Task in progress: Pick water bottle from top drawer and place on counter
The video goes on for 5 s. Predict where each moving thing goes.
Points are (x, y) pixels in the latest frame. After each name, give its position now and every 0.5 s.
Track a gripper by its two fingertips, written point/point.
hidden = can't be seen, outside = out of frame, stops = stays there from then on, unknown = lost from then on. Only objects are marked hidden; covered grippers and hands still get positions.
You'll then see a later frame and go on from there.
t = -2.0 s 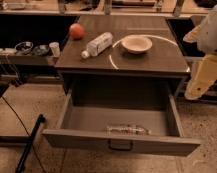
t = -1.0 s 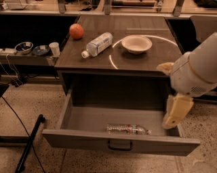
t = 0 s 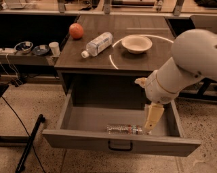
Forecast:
clear water bottle with red-edged label: (128, 130) (128, 130) (128, 130) (128, 129) (127, 125) (127, 127) (128, 129) (137, 116) (149, 99) (167, 79) (170, 67)
robot gripper with yellow fingers: (146, 130)/(135, 81) (132, 132)/(123, 94) (130, 130)/(122, 103) (129, 129)/(123, 110) (129, 133)/(123, 116) (128, 135)/(121, 118) (126, 135)/(121, 119) (134, 123)/(130, 108) (146, 105)/(142, 92) (163, 86)/(158, 72) (166, 73)/(161, 59)

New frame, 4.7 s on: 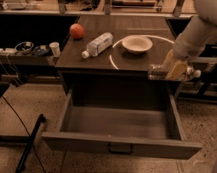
clear water bottle with red-edged label: (173, 73) (169, 64) (165, 55) (161, 52) (159, 55) (157, 57) (157, 58) (157, 62) (158, 64) (160, 63) (169, 63)
white paper bowl: (137, 44) (137, 44) (137, 44) (137, 44) (137, 43) (137, 43) (137, 43) (137, 43) (137, 43) (137, 43) (140, 42)
robot gripper with yellow fingers: (169, 79)/(163, 65) (165, 71)/(160, 57) (160, 62)/(156, 49) (156, 58)/(153, 45) (153, 61)/(150, 49) (152, 63)/(149, 50) (152, 64)/(149, 49) (154, 68)/(151, 42) (155, 72)/(152, 36) (154, 72)/(151, 35) (153, 71)/(149, 43)

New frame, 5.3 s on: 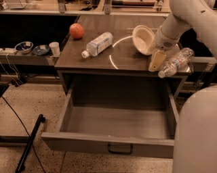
clear water bottle with red-edged label: (177, 63) (161, 96) (108, 110) (109, 111) stops
robot gripper with yellow fingers: (152, 70)/(148, 52) (152, 70)/(149, 55) (152, 70)/(149, 52) (155, 71)/(148, 44) (159, 71)/(148, 37) (161, 72)/(147, 33) (160, 72)/(144, 33) (164, 76)/(137, 32) (157, 85)/(122, 45) (148, 92)/(107, 63) (141, 106)/(96, 91)

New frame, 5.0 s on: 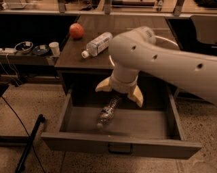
clear water bottle with red-edged label: (110, 111) (110, 111) (110, 110) (111, 110) (113, 110) (129, 94) (150, 68) (146, 53) (145, 46) (146, 46) (145, 47)
robot gripper with yellow fingers: (141, 106)/(96, 91) (137, 113)/(98, 105) (129, 113)/(98, 107) (124, 115)/(101, 108) (118, 117)/(104, 110) (133, 103)/(120, 93) (150, 82)/(138, 68) (149, 63)/(134, 51) (148, 55)/(135, 44) (147, 54)/(135, 42) (147, 55)/(133, 41)

